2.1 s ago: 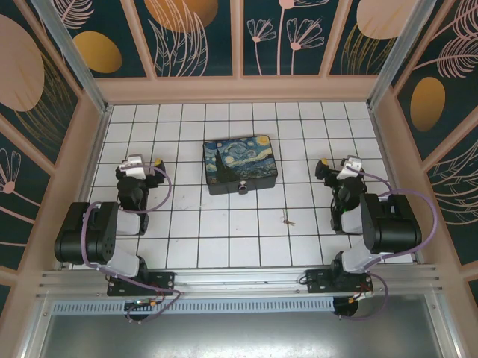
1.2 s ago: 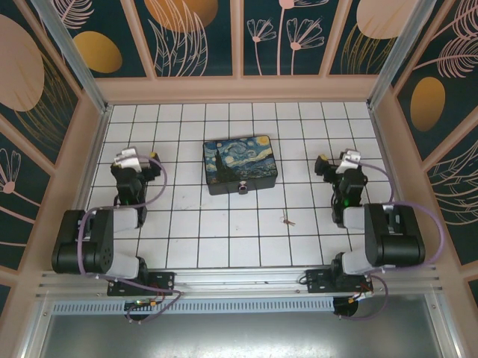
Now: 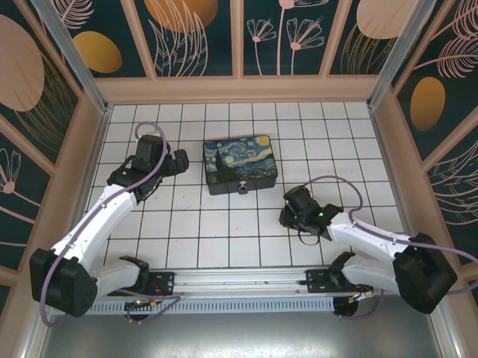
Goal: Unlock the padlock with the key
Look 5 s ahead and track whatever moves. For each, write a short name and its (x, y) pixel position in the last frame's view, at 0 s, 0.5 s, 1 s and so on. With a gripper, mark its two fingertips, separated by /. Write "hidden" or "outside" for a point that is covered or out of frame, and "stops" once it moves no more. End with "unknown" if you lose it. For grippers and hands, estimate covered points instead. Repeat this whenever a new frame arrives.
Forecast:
keys on a ring: hidden hidden hidden (271, 204) (244, 196) (241, 204) (241, 204) (241, 204) (240, 204) (240, 204) (244, 189)
robot's left gripper: (154, 163)/(180, 157) (156, 163)/(182, 157) (158, 160)/(183, 156) (203, 153)/(219, 155) (237, 180)/(242, 184) (241, 183)/(244, 187) (240, 191)/(243, 194) (240, 192)/(243, 196) (241, 194)/(242, 196) (241, 194)/(241, 194) (241, 178)/(242, 178)
robot's right gripper: (284, 217)/(290, 219) (283, 217)/(287, 217) (285, 216)/(286, 217) (274, 201)/(274, 201) (247, 195)/(247, 195) (243, 202)/(243, 202) (244, 202)/(244, 202) (243, 204)/(243, 204) (242, 204)/(242, 204) (242, 204)/(243, 202) (250, 188)/(254, 183)

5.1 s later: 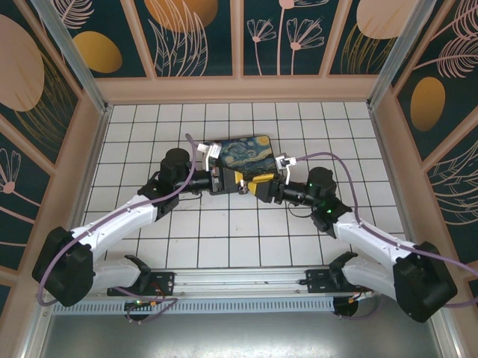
keys on a ring: (245, 185) (243, 179) (242, 176) (242, 176) (241, 176) (241, 177) (240, 175) (240, 174) (260, 176) (278, 182) (281, 184)
robot's left gripper: (242, 176)/(242, 176) (241, 170)/(241, 170) (240, 168)/(240, 168) (240, 169)/(240, 169) (238, 169)/(238, 169) (239, 169)/(239, 169) (238, 166)/(239, 166) (238, 166)/(238, 166) (220, 164)/(234, 164) (229, 196)/(247, 197) (234, 192)/(251, 191)
robot's right gripper: (249, 185)/(254, 180) (245, 179)/(247, 177) (245, 176)/(245, 175) (243, 178)/(243, 177) (251, 173)/(252, 172) (243, 173)/(244, 171) (243, 174)/(243, 173) (243, 174)/(243, 174) (258, 182)/(258, 182) (284, 184)/(284, 184) (284, 180)/(284, 180)

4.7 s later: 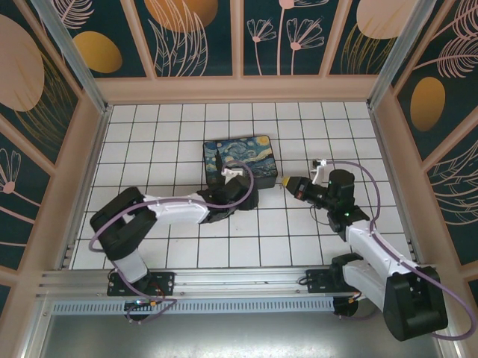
Starry Night box: (240, 164) (240, 164) (240, 163) (239, 162) (238, 162) (238, 162) (238, 161) (237, 160) (238, 163) (240, 172) (241, 182)
keys on a ring: (282, 184) (281, 184) (280, 183) (280, 183) (282, 180) (284, 178) (284, 176) (283, 178) (285, 179) (289, 176) (292, 171)
robot's left gripper: (234, 194)/(253, 194) (236, 191)/(250, 190) (238, 191)/(248, 189) (237, 194)/(244, 193) (232, 191)/(247, 189) (233, 196)/(249, 194) (233, 189)/(247, 186) (235, 188)/(243, 186) (234, 188)/(241, 187) (231, 194)/(238, 193) (233, 187)/(241, 186)
robot's right gripper: (284, 180)/(284, 180) (284, 179)/(284, 179) (283, 180)/(283, 180) (283, 180)/(284, 180) (285, 175)/(286, 175) (288, 174)/(288, 174) (287, 175)/(287, 175) (286, 175)/(286, 175) (287, 177)/(287, 177) (294, 168)/(294, 168) (296, 166)/(296, 166)

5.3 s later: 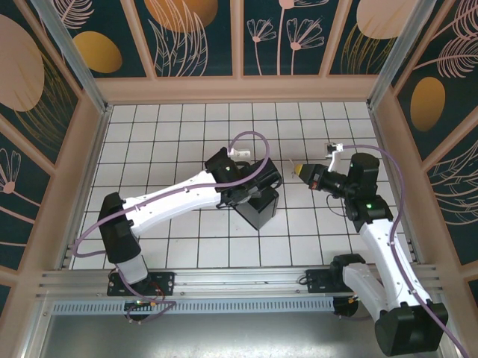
black padlock: hidden (242, 180) (242, 180) (241, 178) (247, 173) (251, 171) (251, 172) hidden hidden hidden hidden
keys on a ring: (294, 169) (287, 179) (256, 217) (232, 213) (252, 198) (267, 193) (268, 194) (269, 195) (269, 195) (265, 196) (263, 197)
robot's left gripper: (234, 183)/(250, 182) (210, 135)/(231, 135) (222, 116)/(238, 119) (226, 132)/(238, 135) (217, 140)/(226, 143) (215, 155)/(223, 156) (216, 136)/(239, 143) (232, 151)/(255, 164) (233, 155)/(253, 167) (230, 154)/(252, 169) (234, 159)/(255, 173)
robot's right gripper: (296, 168)/(296, 168) (294, 174)/(294, 174) (261, 218)/(261, 218) (225, 215)/(225, 214) (256, 198)/(256, 198) (266, 197)/(266, 197) (270, 194)/(270, 194) (272, 193)/(272, 193) (272, 195)/(272, 195) (266, 198)/(266, 198) (266, 196)/(266, 196)

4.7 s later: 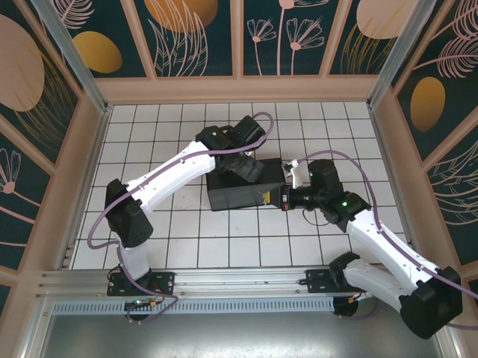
keys on a ring: (263, 197) (263, 197) (261, 198) (258, 200) (258, 197) (258, 195) (261, 192) (270, 189) (270, 189) (270, 189) (260, 194)
robot's left gripper: (232, 156)/(254, 171) (234, 159)/(255, 173) (233, 161)/(252, 176) (233, 157)/(254, 173) (236, 163)/(251, 175) (240, 156)/(259, 169) (256, 171)/(269, 181) (258, 171)/(269, 183) (259, 172)/(269, 183) (253, 173)/(262, 184) (218, 132)/(238, 140)
robot's right gripper: (266, 196)/(266, 196) (266, 196)/(266, 196) (263, 197)/(263, 197) (261, 198)/(261, 198) (261, 197)/(261, 197) (262, 194)/(262, 194) (266, 191)/(266, 191) (274, 188)/(274, 188) (274, 188)/(274, 188) (274, 187)/(274, 187) (265, 190)/(265, 190)

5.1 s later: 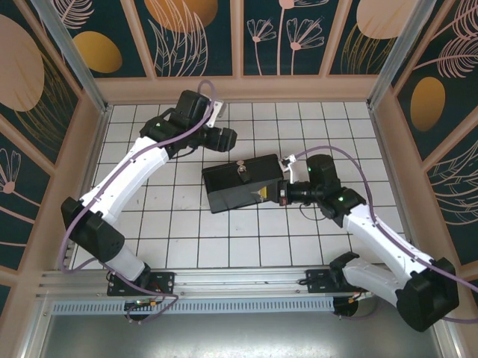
keys on a ring: (258, 195) (253, 198) (256, 193) (258, 188) (255, 188) (254, 186) (254, 186) (253, 185) (250, 183) (247, 180) (247, 179)
robot's left gripper: (211, 132)/(232, 138) (199, 141)/(220, 142) (207, 145)/(225, 145) (210, 150)/(228, 149) (214, 151)/(231, 151) (213, 151)/(231, 150) (216, 152)/(233, 152) (222, 157)/(237, 158) (226, 162)/(239, 163) (230, 160)/(242, 162) (215, 145)/(232, 147)
robot's right gripper: (262, 192)/(262, 192) (256, 196)/(256, 196) (261, 184)/(261, 184) (263, 186)/(263, 186) (260, 187)/(260, 187) (259, 185)/(259, 185) (260, 185)/(260, 185) (258, 185)/(258, 185) (255, 183)/(255, 183) (249, 177)/(249, 177) (252, 177)/(252, 177)

